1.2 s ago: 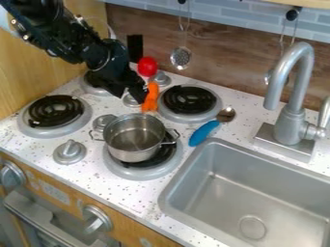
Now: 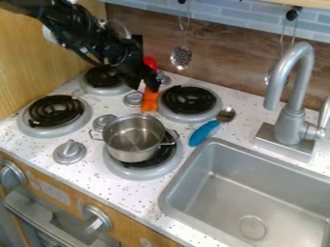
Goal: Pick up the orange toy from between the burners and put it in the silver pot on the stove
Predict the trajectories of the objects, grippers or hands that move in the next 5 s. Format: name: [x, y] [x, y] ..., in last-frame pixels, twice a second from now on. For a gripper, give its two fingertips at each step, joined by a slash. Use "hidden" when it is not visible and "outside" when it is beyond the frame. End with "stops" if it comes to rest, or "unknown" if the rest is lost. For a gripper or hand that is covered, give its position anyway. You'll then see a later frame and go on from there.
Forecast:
orange toy: [151, 96] [150, 97] [150, 97] [147, 91] [143, 73] [132, 76] [121, 101] [117, 126] [123, 136] [130, 139] [131, 140]
robot gripper: [136, 89]/[155, 91] [138, 91]/[155, 94] [140, 93]/[156, 96] [139, 87]/[154, 92] [135, 68]/[152, 72] [123, 69]/[142, 74] [113, 94]/[132, 99] [110, 117]/[129, 124] [114, 130]/[136, 136] [118, 124]/[144, 128] [127, 84]/[152, 88]

